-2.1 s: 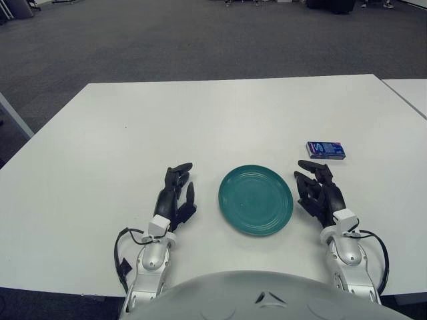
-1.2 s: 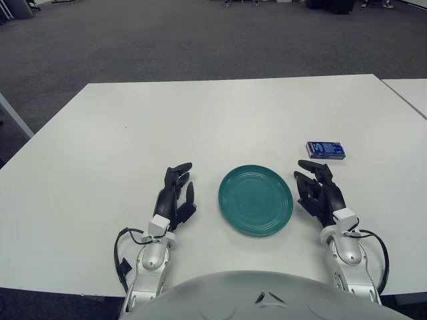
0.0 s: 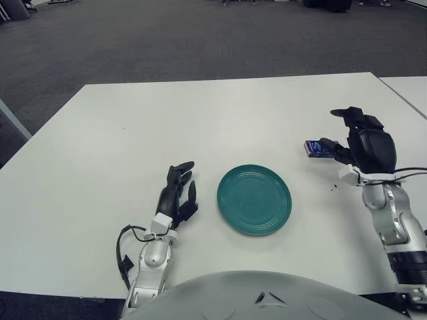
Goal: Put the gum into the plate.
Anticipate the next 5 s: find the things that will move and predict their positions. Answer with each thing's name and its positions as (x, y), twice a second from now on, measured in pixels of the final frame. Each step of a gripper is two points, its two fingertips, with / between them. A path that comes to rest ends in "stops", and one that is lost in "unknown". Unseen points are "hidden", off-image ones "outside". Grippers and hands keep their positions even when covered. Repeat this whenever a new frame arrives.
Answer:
blue gum pack: (325, 150) (325, 150) hidden hidden hidden hidden hidden hidden hidden hidden (350, 161)
left gripper: (193, 181)/(194, 163) (193, 181)/(194, 162) (193, 181)/(195, 162) (193, 182)/(195, 162) (193, 183)/(195, 163) (193, 182)/(194, 162) (191, 182)/(192, 162) (188, 182)/(190, 161) (185, 181)/(187, 161) stops
right gripper: (320, 140)/(330, 112) (314, 145)/(320, 114) (309, 152)/(312, 123) (305, 159)/(305, 133) (301, 164)/(300, 140) (304, 161)/(304, 138) (307, 158)/(307, 138) (309, 153)/(311, 142) (311, 150)/(312, 147) (310, 150)/(310, 147) (308, 150)/(308, 147)

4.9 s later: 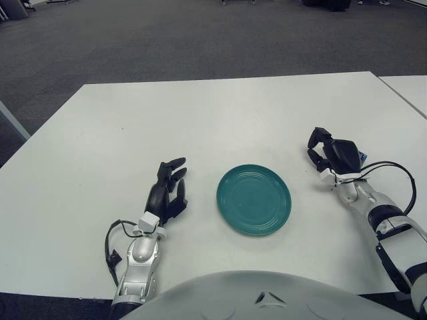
left gripper: (182, 179)/(185, 159) (183, 177)/(186, 157) (184, 177)/(187, 156) (186, 171)/(189, 151) (184, 170)/(188, 149) (180, 170)/(184, 147) (176, 172)/(180, 148) (174, 174)/(177, 149) (171, 174)/(175, 149) stops
right gripper: (308, 150)/(309, 147) (305, 150)/(306, 147) (302, 140)/(301, 128) (323, 141)/(311, 112) (347, 154)/(325, 117) (356, 166)/(327, 126) (357, 167)/(325, 129) (353, 169)/(323, 134) (353, 170)/(325, 135) (348, 171)/(322, 136) (346, 177)/(322, 145)

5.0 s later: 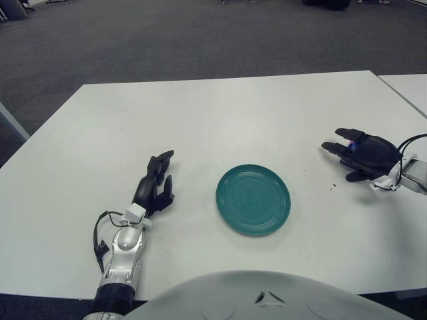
blue gum pack: (356, 155) (356, 155) (356, 155) (356, 155) (355, 155) (354, 155) (354, 155) (353, 156) (350, 157) (347, 159) hidden
left gripper: (169, 175)/(173, 151) (169, 175)/(173, 151) (167, 175)/(171, 151) (167, 173)/(171, 149) (167, 169)/(171, 146) (168, 167)/(172, 144) stops
right gripper: (346, 177)/(322, 145) (346, 178)/(322, 145) (346, 177)/(322, 144) (343, 176)/(321, 143) (338, 175)/(324, 141) (335, 174)/(326, 142) (331, 171)/(325, 141) (327, 169)/(325, 140) (320, 167)/(324, 137) (309, 165)/(316, 137) (297, 166)/(305, 138)

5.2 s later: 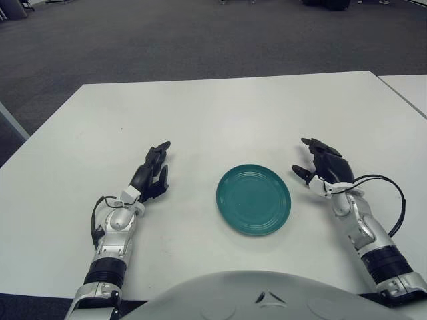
right gripper: (292, 167)/(301, 139) (288, 168)/(296, 140) (285, 170)/(291, 141) (286, 165)/(291, 135) (292, 152)/(295, 119) (296, 159)/(292, 122) (313, 186)/(294, 147) (329, 199)/(299, 157) (334, 199)/(302, 157) (333, 194)/(304, 153) (334, 189)/(307, 151)

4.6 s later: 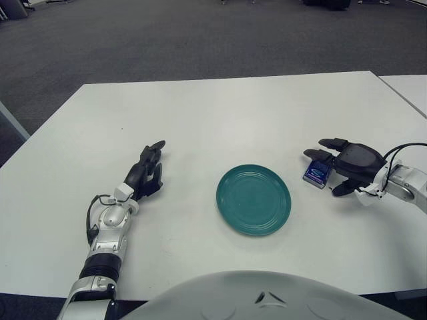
blue gum pack: (319, 171) (319, 171) (319, 171) (319, 171) (319, 170) (320, 171) (316, 160) (310, 141) (290, 128) (266, 135) (248, 153)
right gripper: (332, 193)/(304, 152) (334, 189)/(308, 151) (330, 186)/(306, 151) (329, 183)/(309, 155) (326, 181)/(311, 158) (327, 182)/(312, 160) (322, 171)/(310, 148) (315, 151)/(307, 127) (293, 140)/(287, 115) (269, 147)/(261, 123) (254, 163)/(243, 139)

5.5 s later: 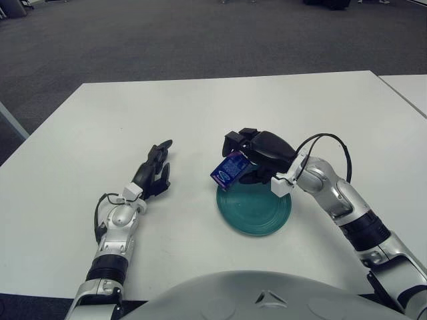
blue gum pack: (231, 170) (237, 189) (247, 191) (253, 190) (255, 193) (255, 199) stops
left gripper: (168, 163)/(172, 141) (168, 163)/(171, 141) (168, 163)/(172, 141) (168, 164)/(172, 141) (167, 164)/(171, 141) (167, 164)/(170, 141) (166, 165)/(170, 142) (169, 168)/(178, 143) (175, 173)/(186, 147) (181, 178)/(194, 152) (188, 184)/(203, 157)
right gripper: (240, 180)/(225, 155) (245, 201)/(229, 173) (255, 203)/(238, 176) (260, 202)/(244, 176) (262, 204)/(244, 173) (260, 208)/(240, 170) (261, 211)/(237, 165) (264, 208)/(242, 157) (278, 199)/(262, 157) (294, 190)/(286, 158) (310, 181)/(311, 160)

